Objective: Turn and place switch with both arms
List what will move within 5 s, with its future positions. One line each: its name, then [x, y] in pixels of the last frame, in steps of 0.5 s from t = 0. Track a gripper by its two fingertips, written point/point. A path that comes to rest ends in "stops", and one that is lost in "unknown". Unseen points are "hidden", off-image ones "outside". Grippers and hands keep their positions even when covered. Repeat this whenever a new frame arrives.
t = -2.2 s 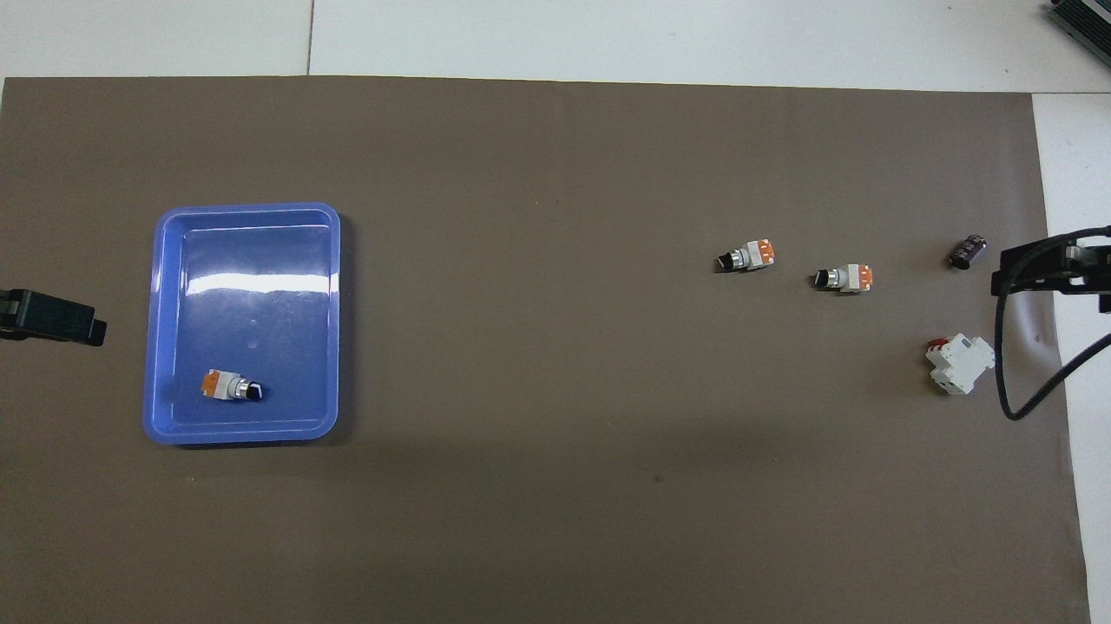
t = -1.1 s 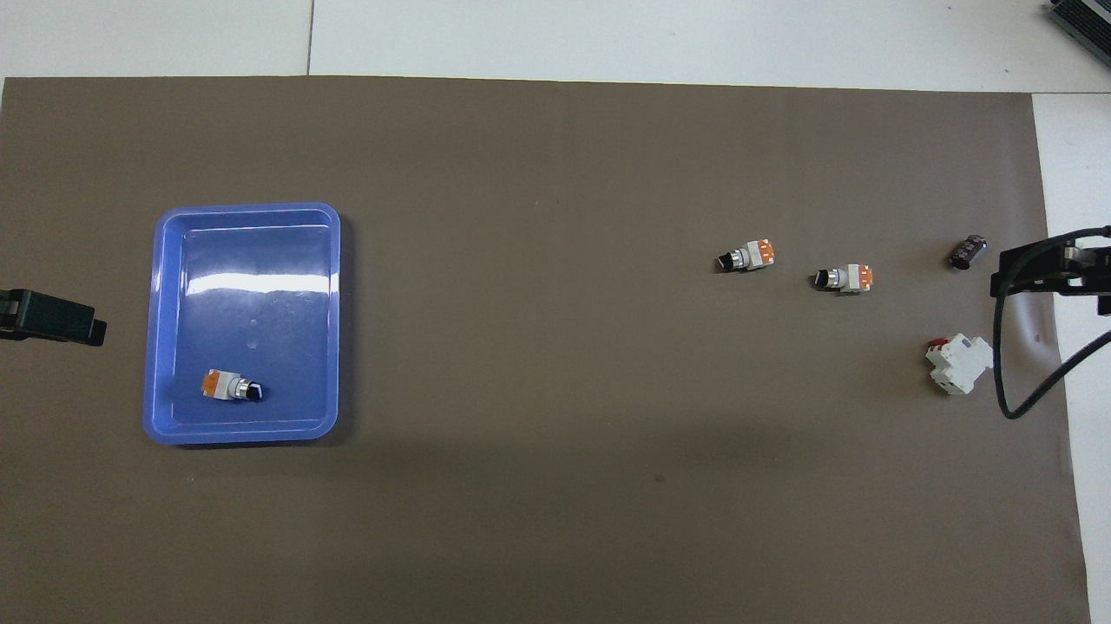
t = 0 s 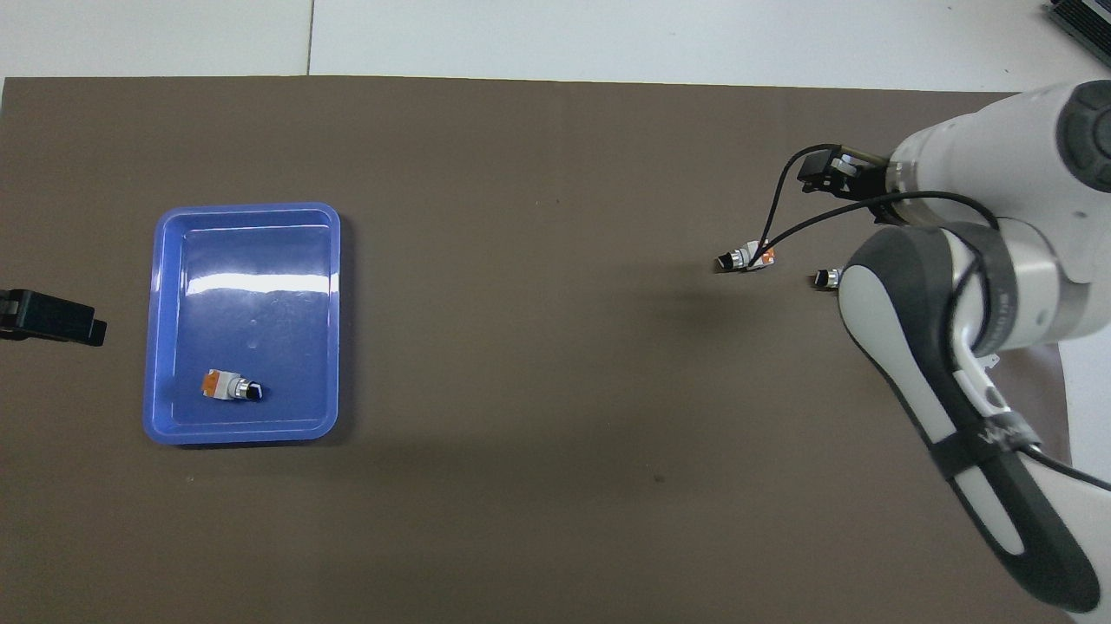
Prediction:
white and orange rotary switch with black knob: [746, 257] [746, 257] [746, 257] [747, 259] [749, 263] [752, 267] [745, 266] [728, 262] [646, 240] [529, 262] [467, 280]
robot's left gripper: [93, 332]/outside [93, 332]/outside [93, 332]/outside [93, 332]/outside [93, 332]/outside [93, 332]/outside [93, 332]/outside [94, 332]/outside [153, 330]/[60, 333] [305, 346]/[240, 377] [373, 296]/[335, 355]
robot's right gripper: [875, 214]/[808, 185] [784, 238]/[740, 192] [776, 271]/[748, 216] [775, 290]/[750, 237] [767, 286]/[749, 246] [752, 282]/[740, 250] [755, 280]/[743, 252] [729, 273]/[720, 248] [643, 252]/[640, 218] [521, 286]/[517, 248] [460, 301]/[457, 262]

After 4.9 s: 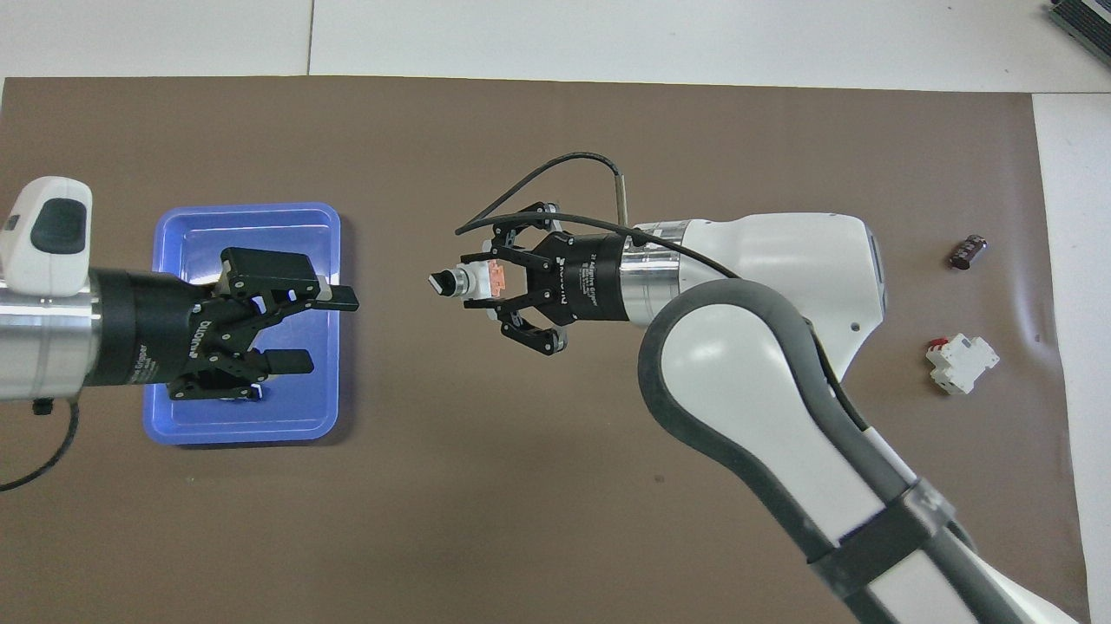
white and orange rotary switch with black knob: [470, 279] [453, 283] [453, 284] [453, 284] [451, 283] [453, 285] [455, 288] [456, 288] [456, 290] [453, 298] [450, 302]
robot's left gripper: [353, 299]/[312, 358] [412, 292]/[387, 338] [406, 264]/[392, 300] [416, 271]/[404, 301] [422, 273]/[411, 299] [423, 281]/[418, 292] [424, 284]/[421, 292] [424, 284]/[423, 294] [422, 286]/[425, 296] [419, 296]/[424, 304] [414, 302]/[421, 307]
robot's right gripper: [466, 300]/[463, 261] [449, 304]/[447, 264] [447, 304]/[445, 264] [447, 304]/[445, 264] [445, 304]/[443, 263] [447, 306]/[445, 266] [449, 308]/[448, 267] [450, 308]/[449, 268] [451, 309]/[449, 269] [449, 317]/[447, 278] [445, 321]/[443, 282]

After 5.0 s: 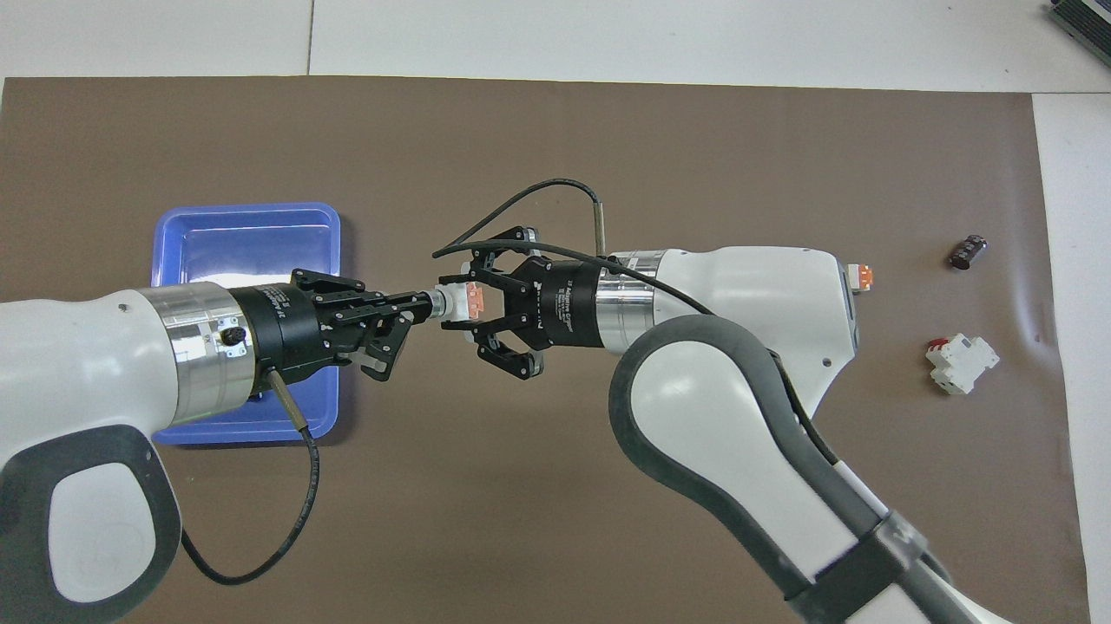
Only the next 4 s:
white and orange rotary switch with black knob: [450, 302] [443, 305] [418, 313] [367, 328] [281, 329] [266, 350] [266, 377] [267, 391] [283, 404]
robot's left gripper: [414, 302]/[421, 307] [412, 304]/[419, 309] [392, 312]/[399, 318] [336, 322]/[340, 330] [251, 321]/[251, 330] [239, 343]/[233, 350] [252, 375]/[245, 379] [255, 379]/[247, 380] [278, 370]/[246, 367]
robot's right gripper: [445, 321]/[443, 282] [443, 323]/[441, 284] [481, 306]/[482, 224] [648, 258]/[620, 181] [841, 243]/[772, 200] [1066, 271]/[975, 245] [1063, 296]/[972, 271] stops

